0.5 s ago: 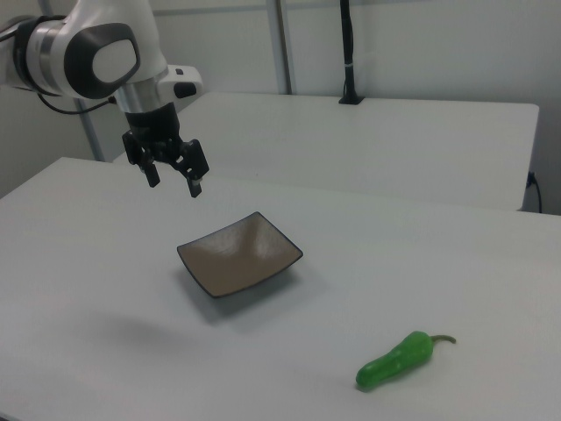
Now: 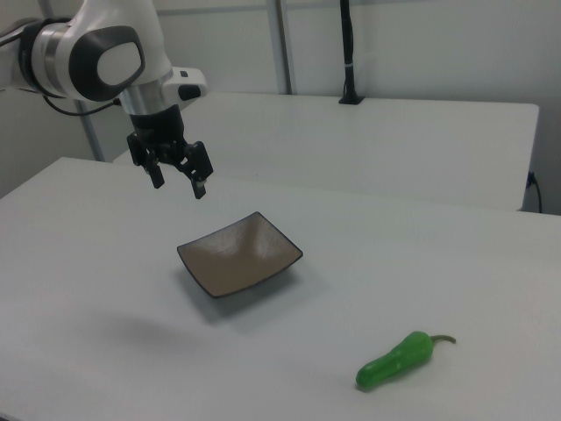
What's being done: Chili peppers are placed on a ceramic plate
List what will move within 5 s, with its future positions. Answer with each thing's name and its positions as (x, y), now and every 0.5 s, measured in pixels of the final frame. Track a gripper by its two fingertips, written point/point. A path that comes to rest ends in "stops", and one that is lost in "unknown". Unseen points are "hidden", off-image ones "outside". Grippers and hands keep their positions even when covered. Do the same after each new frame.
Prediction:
green chili pepper: (401, 360) (401, 360) (401, 360) (401, 360) (401, 360) (401, 360) (401, 360) (401, 348) (401, 335) (369, 305) (315, 264)
gripper: (201, 196)/(163, 186) (238, 197)/(205, 186) (310, 220)/(280, 203) (374, 269)/(344, 246) (400, 318)/(369, 294) (425, 348)/(391, 323) (431, 376)/(396, 350) (423, 372)/(407, 360) (424, 358)/(408, 348) (397, 312)/(382, 302) (329, 253)/(316, 242)

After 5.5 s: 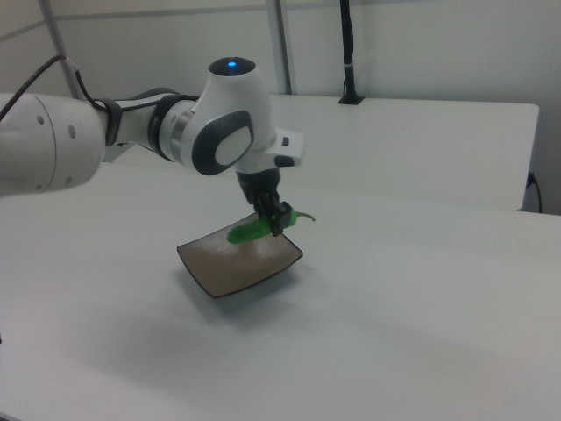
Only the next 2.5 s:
green chili pepper: (265, 226) (255, 240) (246, 251) stops
gripper: (279, 235)/(267, 225) (251, 241)/(236, 228) (255, 236)/(229, 217) (229, 229)/(193, 218) (182, 218)/(144, 207) (184, 210)/(147, 200)

